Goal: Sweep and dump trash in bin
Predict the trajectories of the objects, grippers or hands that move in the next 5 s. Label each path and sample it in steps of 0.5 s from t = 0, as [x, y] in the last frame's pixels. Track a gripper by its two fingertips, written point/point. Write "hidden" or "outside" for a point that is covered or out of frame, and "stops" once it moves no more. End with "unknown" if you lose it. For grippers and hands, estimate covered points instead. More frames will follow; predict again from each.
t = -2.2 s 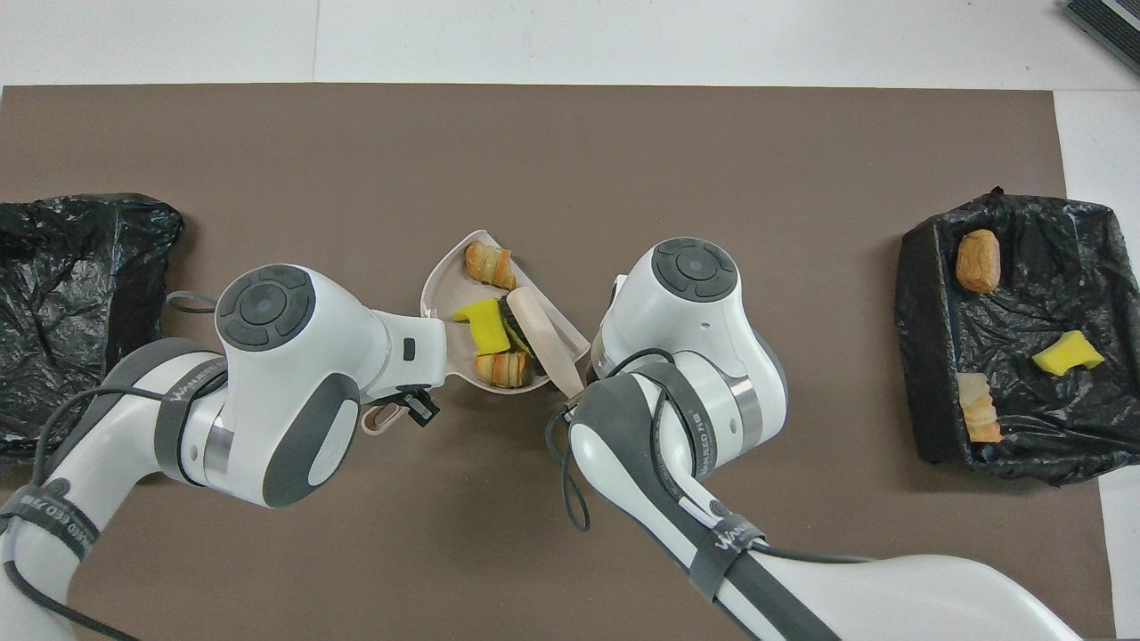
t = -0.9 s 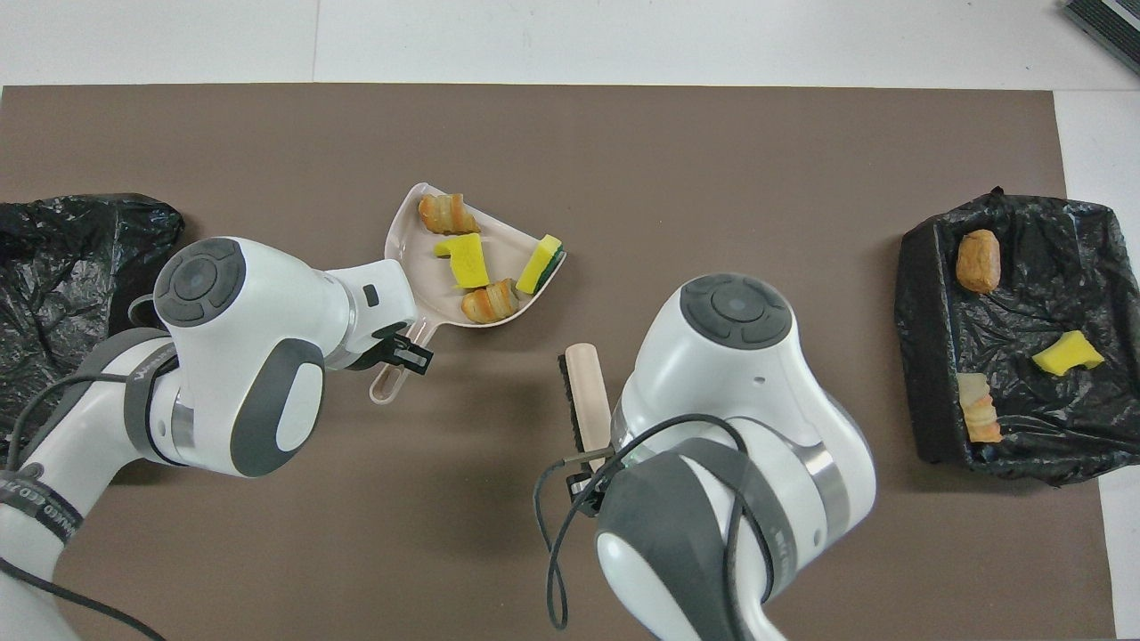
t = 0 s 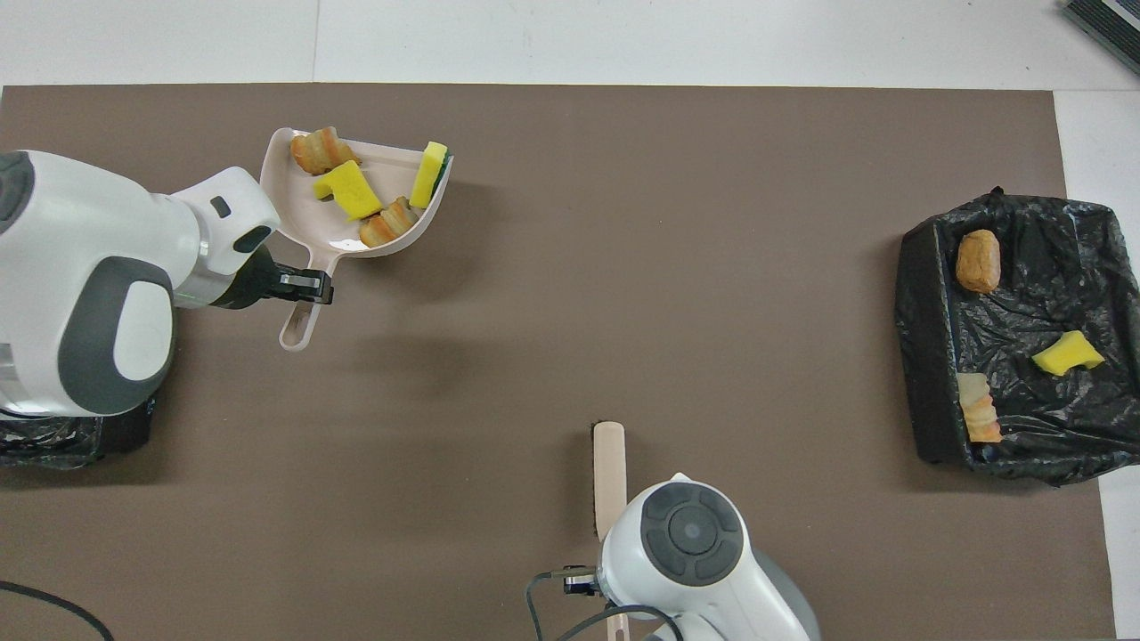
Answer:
beige dustpan: [347, 203] [289, 203] [128, 222] [15, 294] [5, 332] [4, 363] hidden hidden hidden [54, 275] [164, 242]
beige hand brush: [611, 525] [581, 538] stops
striped bread piece: [322, 150] [259, 150] [106, 164] [2, 224] hidden [27, 252] [37, 249] [37, 249] [37, 249] [37, 249] hidden
small bread piece: [387, 223] [328, 221] [174, 236] [16, 315] hidden hidden [6, 387] [15, 398] [25, 416] [30, 426] [30, 426]
notched yellow sponge piece: [347, 187] [287, 185] [133, 203] [4, 272] hidden hidden [17, 333] [25, 340] hidden hidden [14, 345]
yellow and green sponge piece: [429, 174] [373, 171] [222, 180] [60, 277] [21, 335] [28, 378] [54, 393] [70, 395] stops
robot's left gripper: [322, 291]/[300, 289] [260, 290]/[237, 290] [74, 321]/[49, 321] outside outside outside outside outside outside outside [101, 346]/[71, 333]
robot's right gripper: [628, 585]/[608, 586] [593, 596]/[575, 597] [629, 582]/[565, 584] [674, 520]/[595, 530] [762, 413]/[680, 437] [892, 328]/[809, 361] [934, 302]/[846, 332] [979, 288]/[881, 302] [1073, 281]/[971, 281] [1098, 291]/[994, 290] [1089, 304]/[989, 300]

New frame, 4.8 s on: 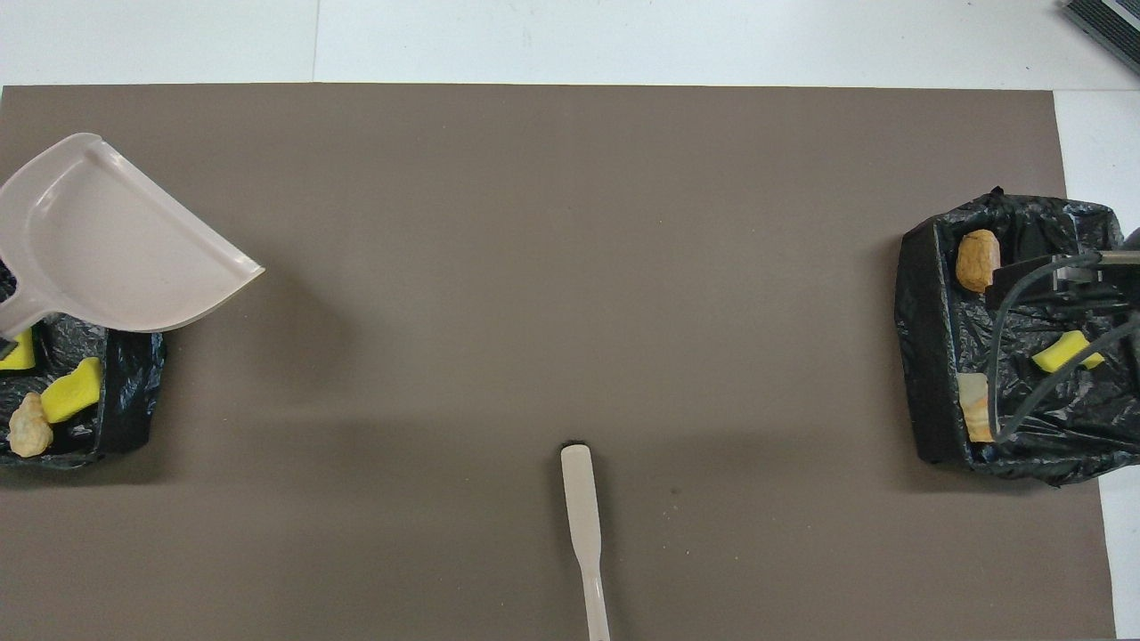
beige dustpan: [103, 247] [284, 231] [444, 233] [542, 265] [577, 286] [588, 288] stops
robot's left gripper: outside [277, 328]/[247, 325] [464, 309]/[439, 312] [562, 341]/[539, 343] [591, 367]/[569, 369] [604, 363]/[577, 366] [557, 323]/[489, 336] [391, 313]/[313, 322] [224, 339]/[137, 344] [155, 350]/[57, 358] [118, 368]/[11, 375]

